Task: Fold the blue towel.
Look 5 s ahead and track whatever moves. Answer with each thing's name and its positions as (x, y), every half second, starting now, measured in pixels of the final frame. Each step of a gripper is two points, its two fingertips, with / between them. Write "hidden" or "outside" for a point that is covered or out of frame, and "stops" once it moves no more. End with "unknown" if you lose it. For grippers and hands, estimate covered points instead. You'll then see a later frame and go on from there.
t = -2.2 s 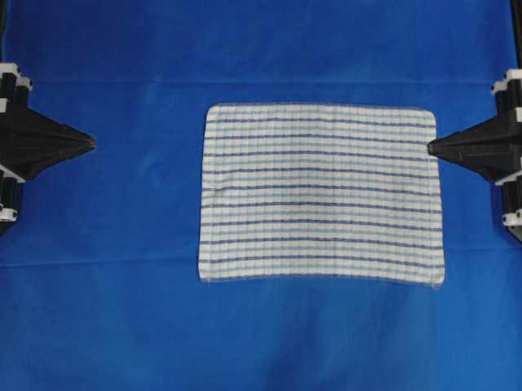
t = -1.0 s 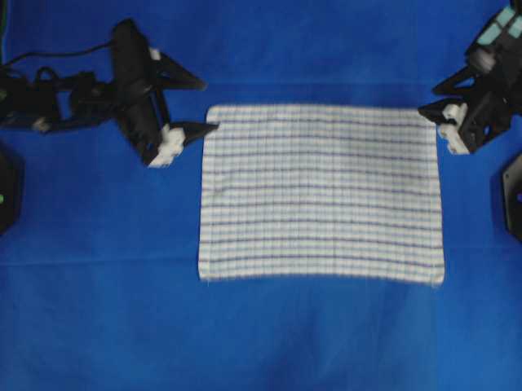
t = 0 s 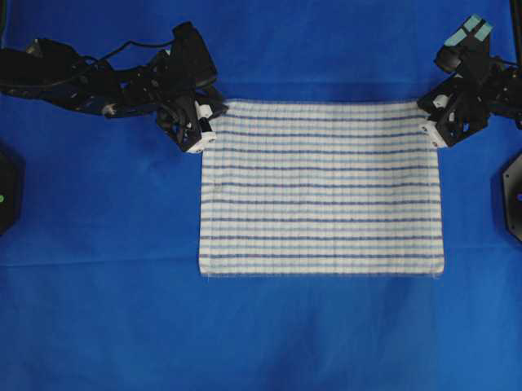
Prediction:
blue-striped white towel: (321, 188) (321, 187) (321, 198) (321, 221) (321, 229) (321, 231) (321, 231) (321, 231) (321, 231) (321, 231) (324, 206)
robot's left gripper: (224, 101)/(228, 110) (225, 104)/(226, 107) (227, 128)/(228, 132) (217, 202)/(217, 206) (209, 234)/(209, 239) (212, 227)/(209, 251) (215, 189)/(215, 229) (217, 177)/(220, 215) (214, 174)/(218, 209) (214, 194)/(215, 199) (210, 185)/(211, 190)
robot's right gripper: (419, 109)/(429, 98) (419, 101)/(430, 89) (427, 126)/(436, 113) (431, 194)/(436, 179) (436, 231)/(440, 215) (433, 251)/(441, 219) (422, 216)/(438, 178) (423, 201)/(442, 164) (417, 201)/(435, 165) (415, 199)/(421, 185) (419, 186)/(425, 171)

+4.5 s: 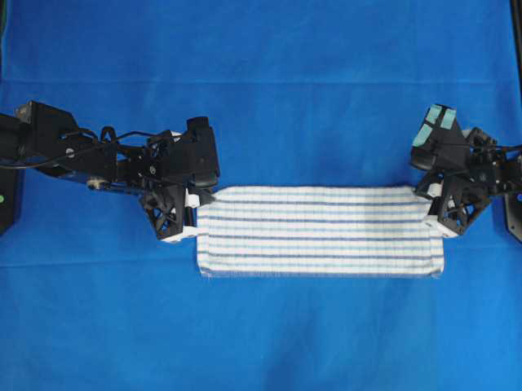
blue-striped white towel: (321, 231) (324, 204) (328, 178) (335, 162) (342, 147) (356, 148) (380, 147) (357, 156) (335, 165) (322, 168) (314, 169)
robot's left gripper: (214, 194)/(214, 199) (210, 184)/(210, 189) (202, 180)/(202, 186) (242, 221)/(241, 227) (301, 250)/(300, 257) (334, 257)/(333, 263) (387, 266)/(387, 273) (365, 272)/(365, 278) (310, 269)/(310, 275) (301, 266)/(301, 278) (284, 234)/(286, 280)
robot's right gripper: (416, 198)/(421, 184) (420, 184)/(426, 169) (449, 163)/(456, 147) (430, 104)/(440, 89) (379, 41)/(391, 27) (339, 18)/(350, 3) (387, 23)/(399, 8) (355, 41)/(365, 27) (307, 45)/(315, 31) (295, 57)/(313, 27) (298, 70)/(319, 31)

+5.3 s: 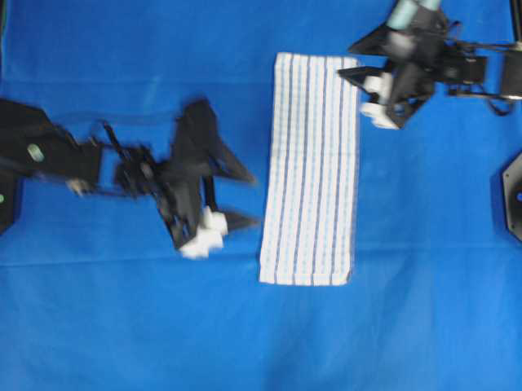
blue-striped white towel: (312, 169) (312, 169) (312, 169) (312, 169) (311, 169) (311, 167) (312, 166) (308, 144) (308, 156) (307, 185) (307, 198)
robot's left gripper: (256, 176)/(260, 221) (205, 113)/(211, 158) (222, 82)/(234, 124) (254, 24)/(276, 64) (276, 40)/(296, 75) (288, 60)/(290, 64) (287, 54)/(289, 58) (285, 26)/(288, 30) (278, 69)/(280, 74) (269, 160)/(270, 165) (273, 223)/(273, 228)
robot's right gripper: (336, 86)/(356, 43) (390, 137)/(402, 91) (380, 103)/(401, 65) (354, 63)/(382, 28) (339, 72)/(364, 41) (341, 69)/(350, 57) (346, 61)/(355, 49) (345, 40)/(355, 28) (349, 66)/(358, 52) (347, 160)/(352, 144) (350, 222)/(353, 205)

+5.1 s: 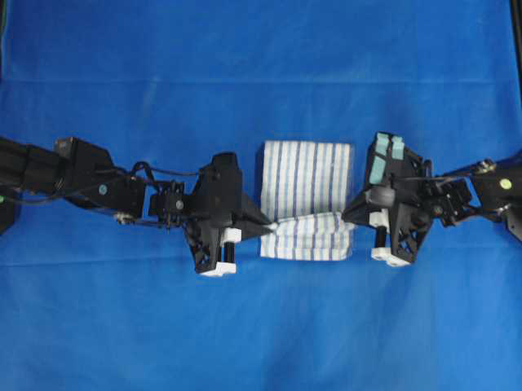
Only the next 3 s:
robot's left gripper: (273, 227)/(273, 233) (276, 225)/(276, 235) (267, 214)/(266, 242) (201, 199)/(198, 230) (119, 175)/(113, 209) (92, 154)/(90, 186) (92, 154)/(90, 186)
robot's right gripper: (349, 226)/(352, 209) (348, 231)/(351, 213) (340, 254)/(344, 210) (383, 231)/(387, 182) (434, 204)/(436, 154) (442, 191)/(447, 144) (442, 191)/(447, 144)

